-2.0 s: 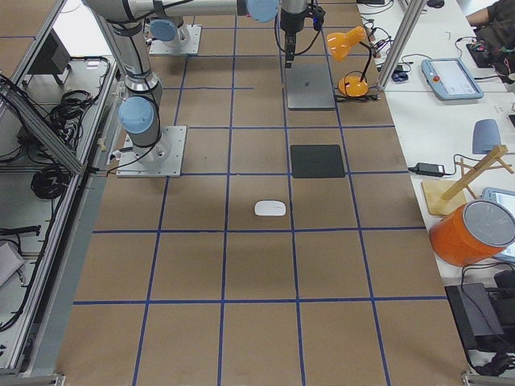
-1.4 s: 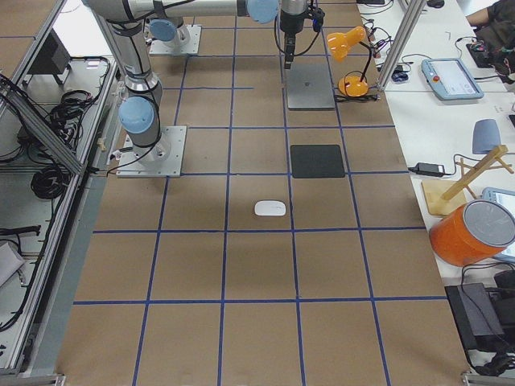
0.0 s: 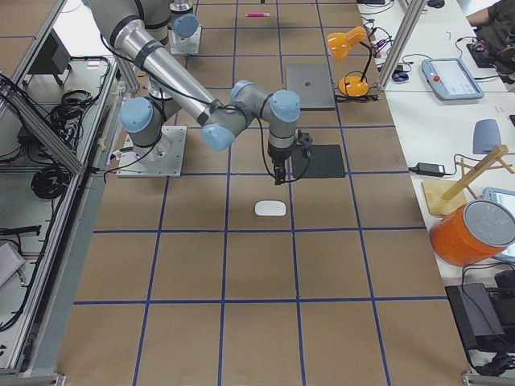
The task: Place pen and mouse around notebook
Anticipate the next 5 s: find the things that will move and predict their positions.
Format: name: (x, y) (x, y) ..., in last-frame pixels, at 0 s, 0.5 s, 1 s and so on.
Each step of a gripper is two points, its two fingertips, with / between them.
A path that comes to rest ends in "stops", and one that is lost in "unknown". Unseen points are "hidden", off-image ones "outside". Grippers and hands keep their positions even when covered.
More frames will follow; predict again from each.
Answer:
white computer mouse: (270, 208) (270, 208) (271, 207) (283, 195) (294, 183) (305, 171) (318, 153) (318, 156) (318, 158) stops
pink pen: (257, 14) (257, 14) (258, 15) (259, 17) (260, 20) (261, 24) (263, 40) hidden hidden hidden hidden
left gripper: outside outside (260, 19)/(260, 14) (262, 20)/(261, 16) (263, 22)/(262, 19) (265, 25)/(263, 23) (266, 41)/(263, 39) (263, 56)/(259, 54) (260, 71)/(255, 70) (259, 76)/(253, 75) (263, 59)/(258, 59)
right gripper: (278, 185)/(278, 177) (274, 201)/(274, 192) (271, 215)/(271, 204) (282, 203)/(282, 192) (293, 191)/(293, 181) (304, 179)/(304, 168) (318, 159)/(318, 150) (321, 159)/(321, 150) (324, 159)/(324, 150) (323, 150)/(323, 141) (312, 118)/(312, 111)

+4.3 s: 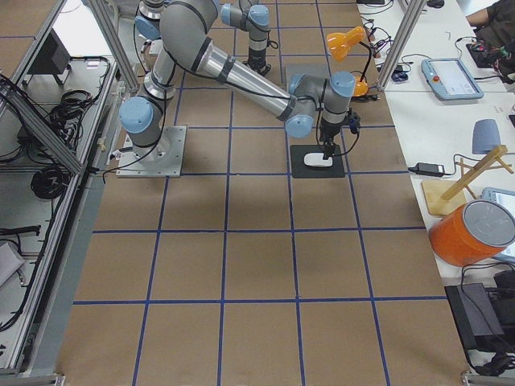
left gripper: (258, 81)/(252, 80) (262, 65)/(256, 64) (265, 48)/(261, 47) (268, 31)/(265, 31) outside outside outside outside outside outside outside
right gripper: (327, 159)/(327, 150) (315, 128)/(315, 120) (304, 96)/(304, 90) (292, 65)/(292, 60) stops

